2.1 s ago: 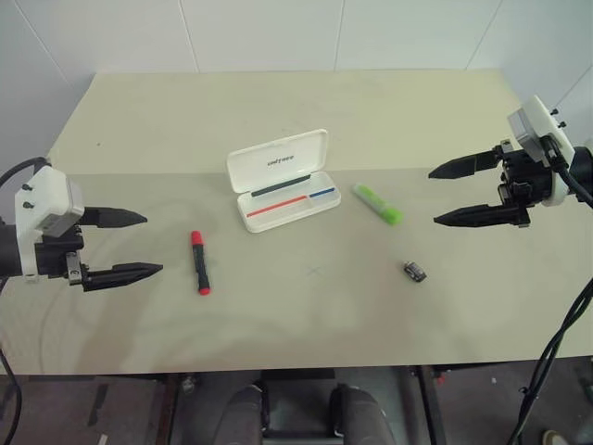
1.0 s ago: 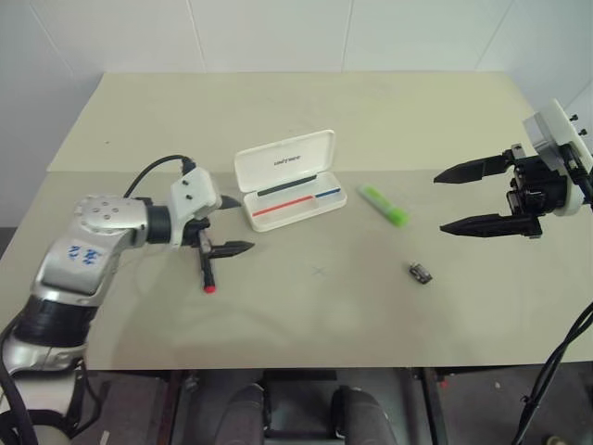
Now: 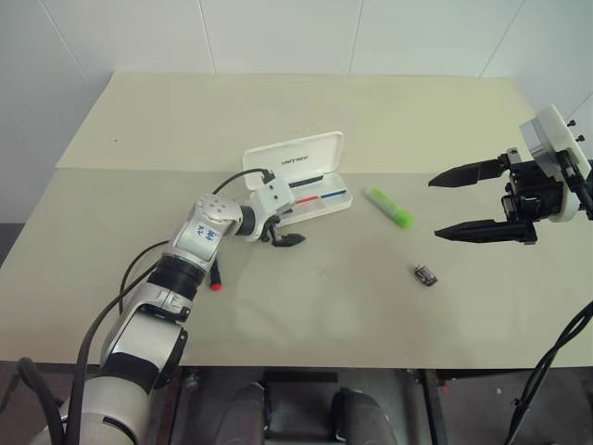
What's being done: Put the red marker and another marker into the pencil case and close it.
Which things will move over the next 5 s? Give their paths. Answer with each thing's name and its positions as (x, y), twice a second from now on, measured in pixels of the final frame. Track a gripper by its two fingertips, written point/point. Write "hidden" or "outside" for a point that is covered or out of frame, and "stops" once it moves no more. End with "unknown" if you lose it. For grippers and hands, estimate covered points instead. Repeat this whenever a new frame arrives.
white pencil case: (296, 183) (290, 186) (301, 224) (320, 249) (320, 249) (320, 249) (320, 249) (321, 249) (325, 249) (327, 249) (331, 249)
left gripper: (293, 210)/(306, 238) (287, 223)/(291, 230) (290, 261)/(293, 269) (305, 283)/(307, 299) (307, 272)/(312, 317) (281, 261)/(284, 320) (230, 247)/(250, 285) (190, 240)/(223, 259) (196, 256)/(228, 262) (205, 251)/(231, 254) (213, 250)/(223, 254)
right gripper: (428, 184)/(434, 234) (424, 185)/(431, 234) (427, 183)/(432, 231) (428, 182)/(431, 230) (425, 183)/(427, 229) (427, 179)/(418, 215) (407, 161)/(407, 211) (385, 155)/(393, 217) (360, 189)/(372, 251) (354, 194)/(366, 256) (363, 193)/(373, 254)

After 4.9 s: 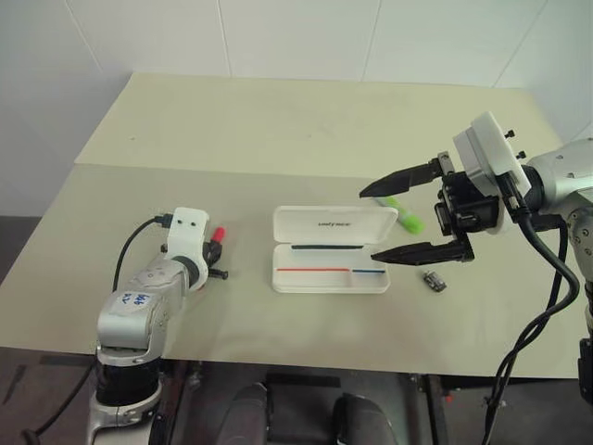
white pencil case: (333, 249) (323, 249) (322, 249) (322, 249) (322, 249) (322, 249) (320, 249) (317, 249) stops
red and black marker: (208, 259) (209, 284) (293, 264) (322, 255) (318, 253) (318, 253) (316, 253) (313, 253) stops
green highlighter: (399, 212) (389, 210) (388, 209) (388, 209) (388, 209) (388, 209) (391, 206) (397, 199) (348, 169) (304, 256) (296, 273)
small black eraser: (435, 281) (426, 277) (425, 277) (424, 276) (424, 276) (424, 276) (423, 276) (420, 274) stops
left gripper: (209, 244)/(221, 246) (228, 275)/(233, 287) (308, 258)/(311, 268) (338, 250)/(342, 264) (345, 238)/(355, 270) (329, 200)/(351, 243) (287, 163)/(312, 201) (279, 166)/(303, 204) (257, 187)/(274, 230) (240, 228)/(254, 272) (234, 239)/(248, 282)
right gripper: (359, 195)/(371, 257) (379, 185)/(385, 243) (389, 193)/(394, 251) (399, 196)/(402, 253) (408, 198)/(403, 247) (419, 197)/(399, 228) (411, 199)/(390, 217) (404, 201)/(392, 210) (366, 169)/(358, 191) (322, 244)/(319, 268) (309, 262)/(310, 282)

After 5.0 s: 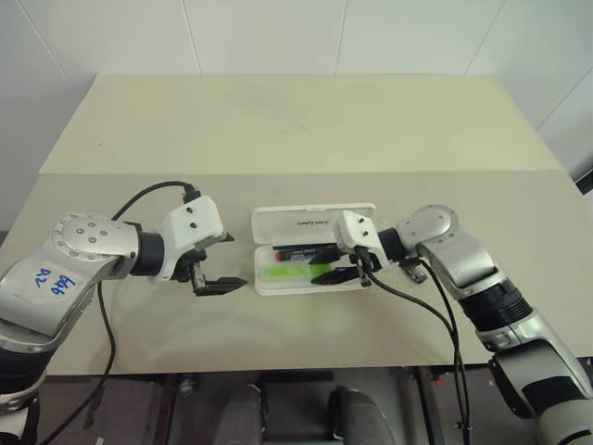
green highlighter: (296, 273) (300, 277) (308, 278) stops
small black eraser: (416, 273) (416, 273) hidden (423, 276) (417, 270) (411, 263) (386, 256) (366, 266) (354, 274) stops
left gripper: (234, 239)/(248, 282) (233, 241)/(247, 283) (264, 242)/(272, 290) (313, 245)/(323, 296) (309, 242)/(319, 292) (305, 240)/(315, 288) (292, 235)/(304, 281) (285, 236)/(297, 282) (279, 237)/(292, 283) (269, 193)/(284, 245) (246, 155)/(262, 177)
right gripper: (309, 262)/(310, 282) (309, 263)/(314, 289) (346, 255)/(355, 299) (437, 242)/(413, 273) (424, 247)/(408, 270) (411, 252)/(403, 266) (382, 251)/(379, 262) (360, 260)/(358, 271) (349, 256)/(350, 290) (383, 231)/(383, 274) (410, 184)/(403, 235)

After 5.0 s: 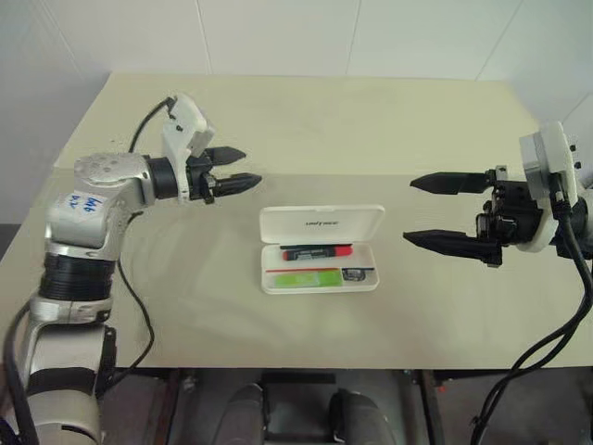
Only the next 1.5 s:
white pencil case: (321, 249) (321, 256) (321, 266) (322, 268)
left gripper: (246, 155)/(262, 177) (264, 192)/(273, 204) (283, 243)/(285, 247) (287, 261)/(290, 264)

